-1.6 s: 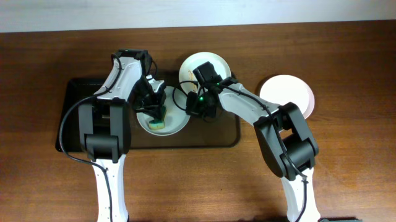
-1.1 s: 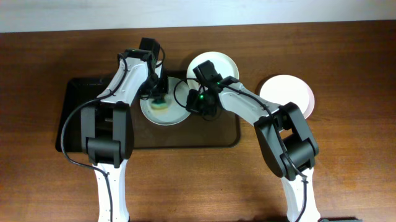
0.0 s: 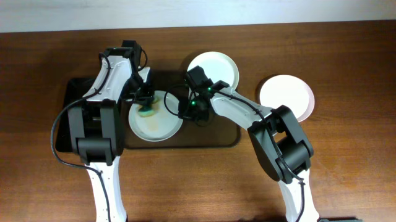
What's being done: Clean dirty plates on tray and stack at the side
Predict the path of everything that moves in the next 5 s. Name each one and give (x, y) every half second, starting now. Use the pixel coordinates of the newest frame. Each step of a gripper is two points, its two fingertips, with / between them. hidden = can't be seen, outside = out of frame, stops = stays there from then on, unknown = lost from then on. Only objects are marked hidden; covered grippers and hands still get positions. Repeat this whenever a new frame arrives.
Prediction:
green and yellow sponge: (148, 107) (142, 119) (136, 131) (146, 102) (151, 84) (147, 81) (143, 79) (141, 77) stops
pale blue plate: (156, 116) (156, 118) (155, 120) (158, 112) (164, 102) (175, 90) (186, 78) (201, 71) (221, 72) (242, 72) (262, 82)
robot's left gripper: (147, 106)/(147, 106) (143, 121)/(143, 121) (138, 132)/(138, 132) (145, 102)/(145, 102) (142, 68)/(142, 68) (137, 73)/(137, 73) (143, 75)/(143, 75) stops
robot's right gripper: (182, 118)/(182, 118) (180, 120)/(180, 120) (180, 120)/(180, 120) (184, 116)/(184, 116) (183, 117)/(184, 117) (210, 93)/(210, 93) (221, 88)/(221, 88) (212, 84)/(212, 84) (210, 77)/(210, 77) (255, 76)/(255, 76) (326, 90)/(326, 90)

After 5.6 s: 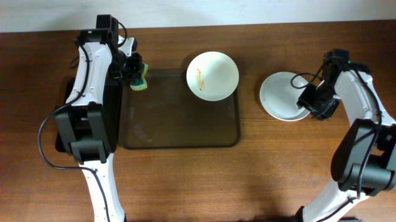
green and yellow sponge: (140, 77) (140, 77) (141, 77) (141, 77) (140, 77) (140, 77) (140, 77) (140, 77) (140, 77) (142, 79) (163, 93)
cream white plate: (212, 76) (212, 76) (212, 76) (212, 76) (209, 84) (194, 99) (192, 97) (190, 98) (183, 103) (176, 101) (176, 100)
robot's left gripper: (140, 76)/(140, 76) (142, 75)/(142, 75) (142, 75)/(142, 75) (142, 75)/(142, 75) (141, 76)/(141, 76) (141, 76)/(141, 76) (141, 75)/(141, 75) (141, 75)/(141, 75) (141, 75)/(141, 75) (143, 77)/(143, 77) (166, 91)/(166, 91)
robot's right gripper: (300, 108)/(311, 115) (238, 79)/(253, 84) (228, 80)/(243, 86) (219, 87)/(230, 92) (221, 100)/(229, 104) (201, 120)/(209, 122) (206, 87)/(221, 86) (210, 99)/(214, 98) (200, 107)/(208, 109) (201, 105)/(201, 105) (200, 105)/(201, 105)

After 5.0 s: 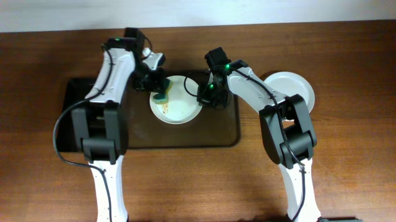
green and yellow sponge: (163, 93) (161, 99) (166, 109) (165, 97) (176, 101) (172, 106) (167, 111) (163, 87) (168, 86) (156, 80) (144, 74)
cream white plate: (176, 100) (176, 100) (176, 102) (176, 96) (176, 99) (175, 100) (174, 101) (176, 93) (174, 99) (189, 90) (203, 81)
robot's left gripper: (166, 91)/(166, 91) (162, 95)/(162, 95) (175, 116)/(175, 116) (165, 86)/(165, 86) (180, 104)/(180, 104) (162, 85)/(162, 85) (169, 111)/(169, 111) (164, 84)/(164, 84) (170, 83)/(170, 83) (142, 70)/(142, 70) (142, 70)/(143, 70)
robot's right gripper: (200, 105)/(201, 105) (200, 105)/(200, 105) (200, 106)/(200, 106) (199, 105)/(200, 105) (200, 106)/(200, 106) (198, 106)/(198, 106) (199, 106)/(199, 106) (199, 105)/(199, 105) (199, 106)/(199, 106) (218, 99)/(218, 99) (223, 82)/(224, 82)

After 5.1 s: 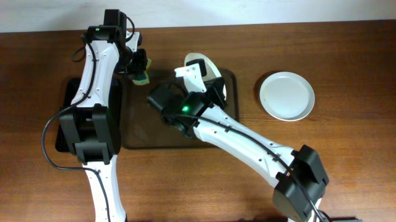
green and yellow sponge: (142, 73) (142, 73) (142, 73) (142, 73) (142, 73) (137, 72) (131, 72) (108, 82) (98, 100) (101, 108) (100, 107)
cream white plate: (205, 79) (206, 76) (202, 99) (262, 78) (283, 87) (285, 92) stops
robot's left gripper: (142, 70)/(143, 70) (142, 70)/(143, 70) (142, 70)/(143, 70) (142, 70)/(143, 70) (142, 71)/(143, 71) (142, 71)/(143, 71) (139, 66)/(139, 66) (95, 71)/(95, 71) (100, 104)/(100, 104) (86, 91)/(105, 85) (84, 58)/(116, 52)
robot's right gripper: (223, 79)/(223, 79) (222, 74)/(222, 74) (225, 89)/(225, 89) (287, 80)/(287, 80) (308, 102)/(308, 102) (303, 100)/(320, 113) (276, 81)/(299, 93) (216, 88)/(240, 91) (206, 96)/(229, 99) (216, 95)/(245, 98) (286, 81)/(327, 88)

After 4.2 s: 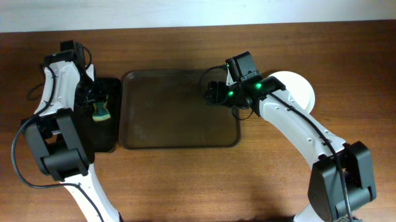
robot's left gripper: (92, 105)/(106, 102) (76, 61)/(105, 55) (84, 58)/(116, 52) (84, 58)/(116, 53) (84, 58)/(116, 53) (84, 58)/(116, 53) (84, 58)/(116, 53) (84, 58)/(116, 53) (84, 58)/(116, 53) (56, 53)/(96, 48) (71, 110)/(111, 108)
robot's right gripper: (205, 96)/(229, 99) (250, 72)/(284, 78) (291, 83)/(333, 90) (290, 78)/(332, 78) (291, 126)/(328, 123) (283, 129)/(319, 122) (276, 132)/(309, 126) (273, 136)/(304, 131) stops

